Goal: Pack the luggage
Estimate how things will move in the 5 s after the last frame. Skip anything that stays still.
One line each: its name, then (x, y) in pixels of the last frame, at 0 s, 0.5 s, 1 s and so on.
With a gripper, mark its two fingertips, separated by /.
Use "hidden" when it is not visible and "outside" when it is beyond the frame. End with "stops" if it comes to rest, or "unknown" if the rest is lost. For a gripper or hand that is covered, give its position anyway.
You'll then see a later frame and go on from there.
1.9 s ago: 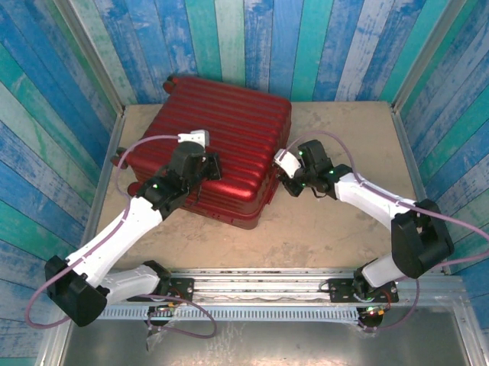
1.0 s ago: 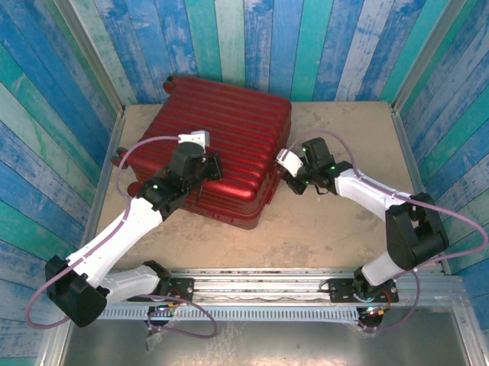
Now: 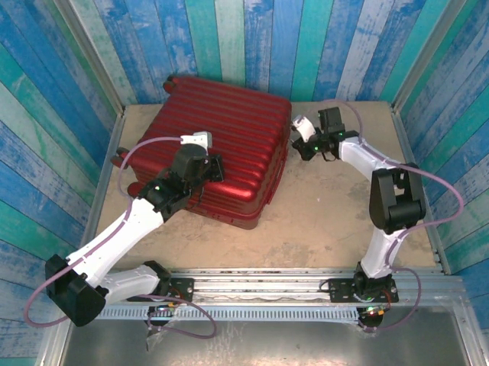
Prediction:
red ribbed suitcase: (210, 150) (210, 149) (210, 148) (210, 147) (210, 147) (212, 148) (217, 145) (222, 138) stops
robot's left gripper: (222, 162)/(222, 162) (223, 162)/(223, 162) (229, 162)/(229, 162) (213, 164)/(228, 161) (194, 179)/(210, 170) (182, 210)/(199, 199) (160, 194)/(178, 180) (147, 177)/(168, 160) (151, 210)/(159, 195) (199, 188)/(223, 178) (272, 208)/(294, 197)
robot's right gripper: (294, 145)/(295, 145) (295, 133)/(295, 133) (295, 123)/(300, 119) (312, 138)/(322, 142) (282, 147)/(287, 153) (283, 149)/(284, 151) (274, 178)/(278, 180) (251, 230)/(262, 225) (310, 178)/(327, 177) (308, 176)/(325, 176) (331, 167)/(349, 166)

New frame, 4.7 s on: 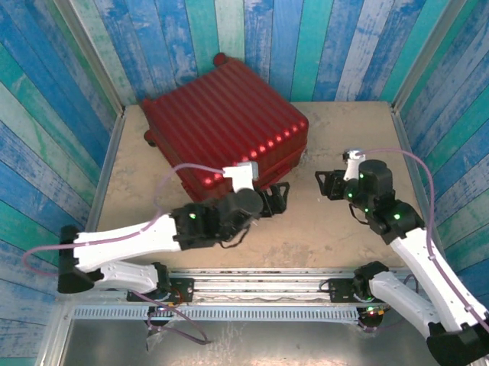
red ribbed suitcase: (225, 136) (225, 136) (225, 136) (223, 135) (219, 134) (208, 134) (206, 134) (206, 134) (206, 134) (205, 134) (195, 136)
robot's left gripper: (259, 188)/(286, 185) (282, 208)/(296, 194) (282, 196)/(284, 179) (264, 188)/(264, 176) (259, 185)/(260, 183) (230, 196)/(231, 192) (201, 220)/(204, 211) (220, 212)/(223, 196) (229, 197)/(229, 188) (238, 187)/(237, 183) (216, 198)/(215, 193)
robot's right gripper: (317, 173)/(334, 172) (331, 167)/(351, 167) (333, 172)/(353, 171) (331, 174)/(351, 173) (332, 178)/(352, 176) (315, 184)/(332, 179) (278, 193)/(290, 182) (287, 179)/(301, 170) (291, 180)/(306, 170) (295, 180)/(312, 170) (278, 192)/(291, 180)

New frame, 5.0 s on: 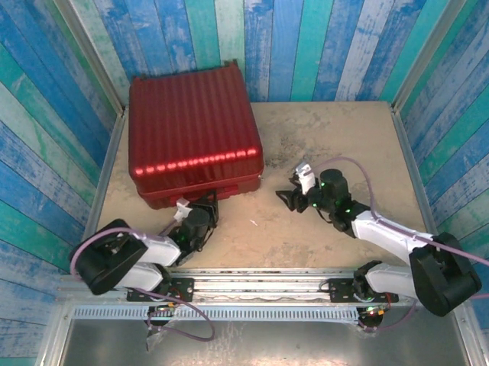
red ribbed suitcase: (195, 136) (191, 139) (187, 142) (185, 143) (185, 143) (184, 143) (182, 143) stops
robot's left gripper: (215, 198)/(215, 193) (205, 208)/(204, 203) (202, 211)/(202, 206) (200, 211)/(200, 206) (200, 211)/(200, 206) (198, 211)/(198, 206) (195, 211)/(196, 205) stops
robot's right gripper: (277, 192)/(290, 181) (251, 204)/(261, 190) (244, 200)/(254, 188) (251, 199)/(251, 199) (247, 210)/(254, 196) (244, 204)/(250, 194) (243, 197)/(247, 193) (238, 199)/(244, 192) (250, 201)/(260, 194) (238, 207)/(247, 196) (237, 203)/(245, 193)

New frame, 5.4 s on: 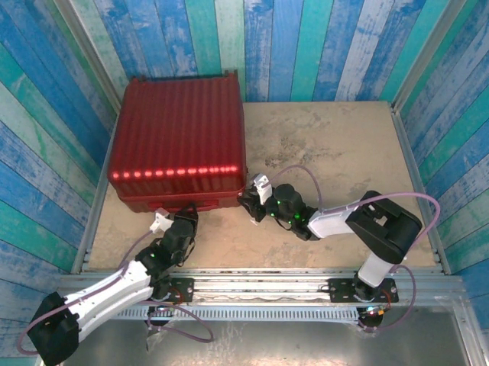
robot's right gripper: (239, 199)/(245, 192) (242, 199)/(245, 196) (240, 201)/(243, 197) (240, 201)/(242, 198) (239, 202)/(243, 197) (240, 197)/(245, 192) (239, 199)/(239, 199) (245, 194)/(245, 194) (255, 175)/(255, 175) (259, 168)/(264, 156) (243, 202)/(250, 184)

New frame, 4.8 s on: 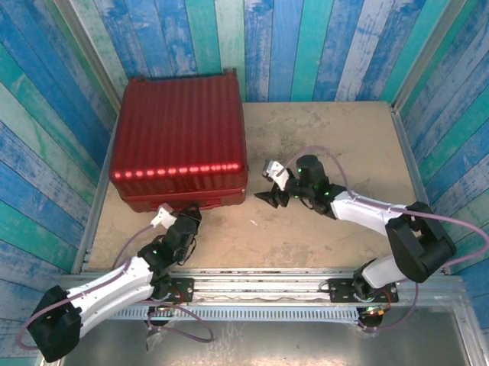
red ribbed suitcase: (180, 142) (180, 142) (180, 142) (180, 142) (180, 142) (182, 142) (183, 142) (180, 140) (171, 135) (166, 137) (166, 137)
robot's left gripper: (194, 212)/(196, 207) (194, 212)/(196, 207) (194, 212)/(196, 207) (194, 212)/(196, 207) (194, 212)/(197, 207) (200, 212)/(203, 207) (203, 212)/(206, 207) (208, 210)/(211, 205) (219, 232)/(219, 232) (213, 220)/(228, 206) (224, 203)/(230, 181)
robot's right gripper: (256, 194)/(263, 177) (242, 201)/(251, 186) (243, 194)/(248, 187) (244, 194)/(244, 194) (246, 191)/(246, 190) (251, 184)/(251, 184) (259, 180)/(259, 180) (260, 168)/(260, 168) (254, 135)/(254, 135) (256, 130)/(256, 130) (257, 117)/(257, 116)

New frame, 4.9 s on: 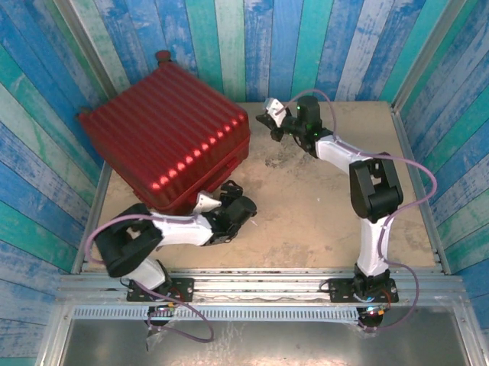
robot's left gripper: (226, 203)/(231, 182) (217, 189)/(220, 169) (218, 178)/(219, 168) (205, 189)/(204, 184) (225, 210)/(228, 207) (243, 232)/(249, 232) (154, 177)/(180, 164) (114, 194)/(142, 176) (120, 198)/(146, 183) (94, 163)/(120, 141) (86, 197)/(102, 178)
robot's right gripper: (257, 119)/(257, 118) (264, 130)/(270, 121) (279, 150)/(286, 143) (288, 152)/(294, 147) (305, 157)/(309, 154) (297, 168)/(311, 162) (234, 188)/(245, 188) (209, 191)/(213, 192) (245, 182)/(245, 182) (254, 161)/(263, 161) (255, 104)/(261, 105)

